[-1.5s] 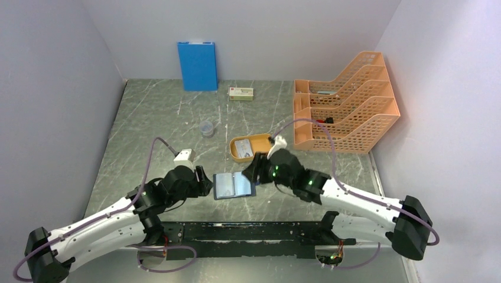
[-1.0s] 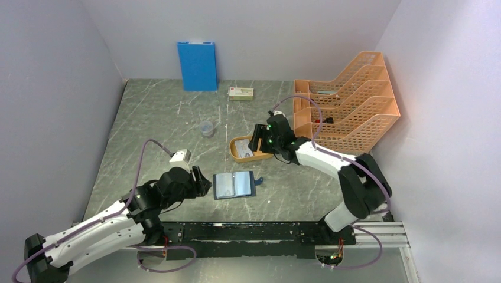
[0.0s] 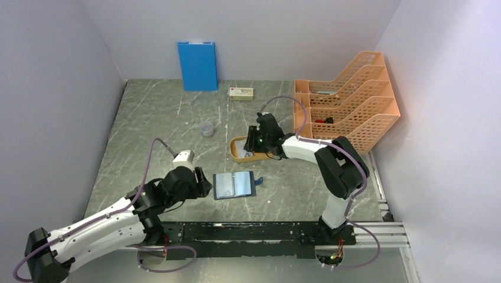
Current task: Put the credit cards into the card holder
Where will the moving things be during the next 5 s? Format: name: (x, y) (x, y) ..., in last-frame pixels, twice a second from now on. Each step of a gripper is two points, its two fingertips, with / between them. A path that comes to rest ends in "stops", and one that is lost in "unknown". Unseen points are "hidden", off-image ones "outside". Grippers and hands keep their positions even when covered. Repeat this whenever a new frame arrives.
robot's right gripper: (245, 148)/(252, 148) (249, 148)/(251, 148) (237, 145)/(254, 146) (235, 150)/(253, 150) (240, 150)/(253, 149) (241, 150)/(257, 150) (244, 147)/(257, 149) (247, 149)/(253, 150) stops

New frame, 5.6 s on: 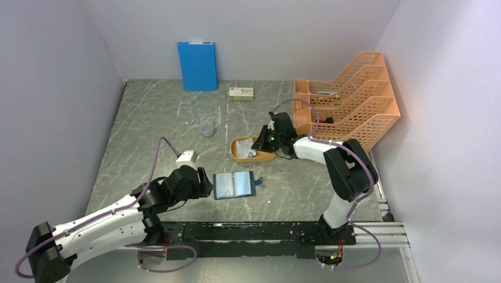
silver credit card: (247, 147) (247, 146) (250, 143) (250, 154) (247, 171) (244, 188) (244, 188) (244, 188) (244, 188) (241, 188) (239, 189)
robot's right gripper: (253, 147)/(253, 147) (254, 145)/(254, 146) (257, 141)/(257, 141) (263, 136)/(263, 136) (258, 154)/(258, 154) (248, 187)/(248, 187) (249, 182)/(249, 182) (250, 180)/(250, 180) (248, 186)/(248, 186) (244, 187)/(244, 187) (243, 188)/(243, 188)

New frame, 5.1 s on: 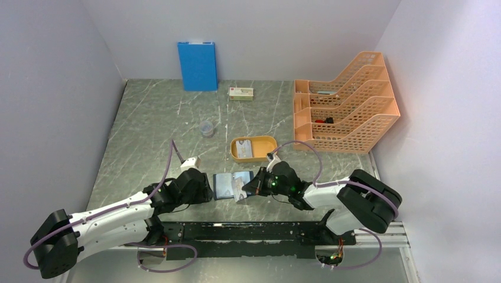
silver credit card: (239, 189) (237, 188) (236, 185) (235, 185) (234, 185) (232, 186) (229, 186) (227, 187) stops
robot's right gripper: (243, 188)/(243, 188) (240, 186)/(240, 186) (240, 184)/(240, 184) (239, 184)/(239, 184) (237, 184)/(237, 184) (237, 184)/(237, 184) (232, 186)/(232, 186) (231, 187)/(231, 187) (230, 186)/(230, 186) (229, 187)/(230, 188) (226, 186)/(231, 187)

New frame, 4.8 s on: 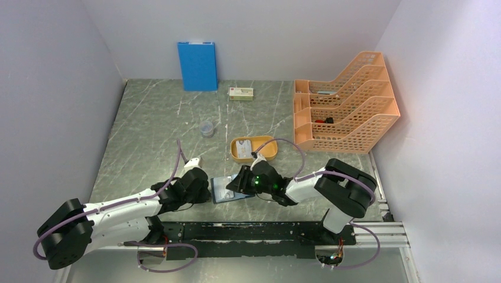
robot's left gripper: (210, 194)/(210, 194) (211, 194)/(211, 194) (207, 194)/(207, 194) (200, 186)/(209, 185) (201, 181)/(213, 180) stops
robot's right gripper: (227, 187)/(232, 188) (223, 188)/(229, 188) (221, 188)/(231, 187) (239, 176)/(253, 176) (248, 188)/(262, 190) (243, 188)/(256, 190) (239, 192)/(250, 193) (237, 174)/(250, 174) (250, 148)/(264, 151) (244, 147)/(258, 149) (243, 148)/(256, 149)

